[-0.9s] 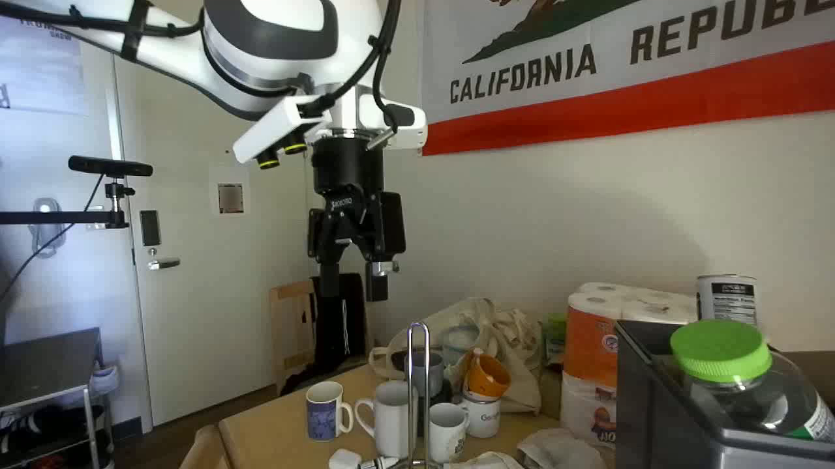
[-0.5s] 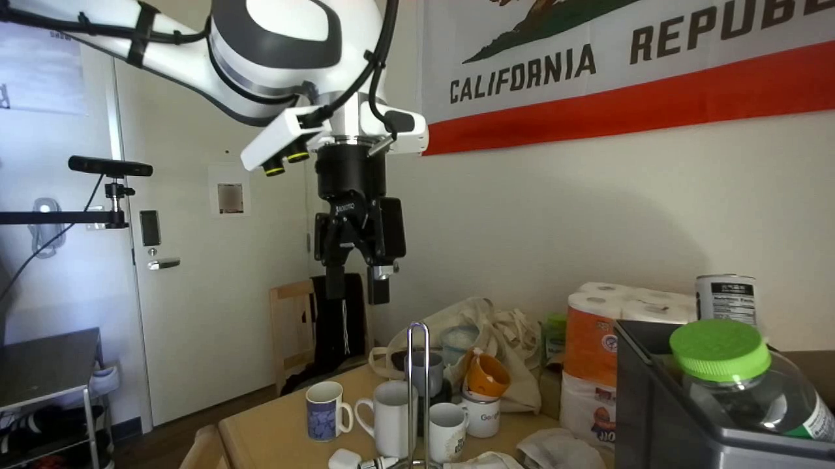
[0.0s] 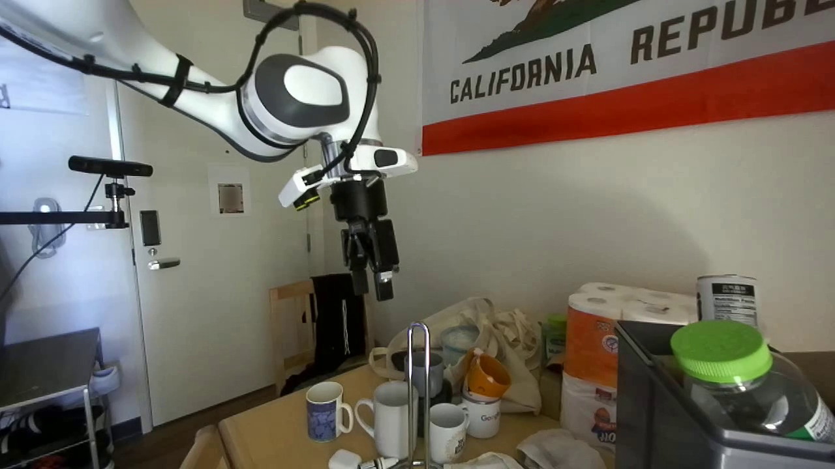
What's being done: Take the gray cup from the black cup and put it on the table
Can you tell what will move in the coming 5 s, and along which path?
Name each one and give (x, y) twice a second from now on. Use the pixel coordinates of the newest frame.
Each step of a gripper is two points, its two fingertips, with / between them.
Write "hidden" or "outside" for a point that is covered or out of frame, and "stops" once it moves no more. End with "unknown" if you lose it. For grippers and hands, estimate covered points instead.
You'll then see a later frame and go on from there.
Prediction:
gray cup: (425, 374) (425, 374) (425, 374) (425, 374) (425, 374) (425, 374) (426, 373) (427, 373) (429, 367) (431, 360) (435, 353)
gripper: (387, 298)/(364, 293) (407, 302)/(390, 294) (424, 353)/(409, 336) (433, 358)/(418, 341) (434, 369)/(420, 352) (435, 373)/(425, 360) (436, 369)/(434, 365) (434, 367)/(433, 365) (435, 360)/(434, 358) (438, 348)/(437, 346) (434, 350)/(434, 348)

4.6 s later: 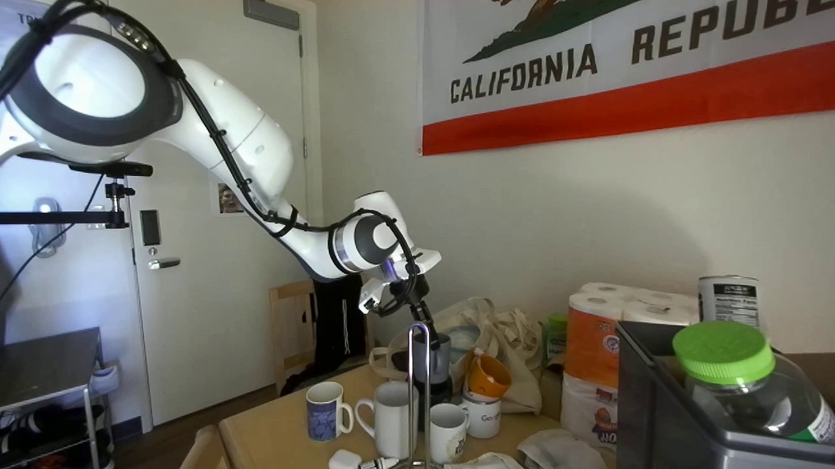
gray cup: (432, 358) (435, 351) (439, 344) (452, 326) (485, 323) (510, 357) (491, 414) (465, 464) hidden hidden hidden
gripper: (437, 348)/(437, 346) (435, 349)/(434, 347) (441, 338)/(440, 336) (454, 313)/(454, 311) (482, 305)/(483, 302) (500, 342)/(502, 339) (470, 398)/(475, 394) (438, 453)/(444, 449) outside outside outside

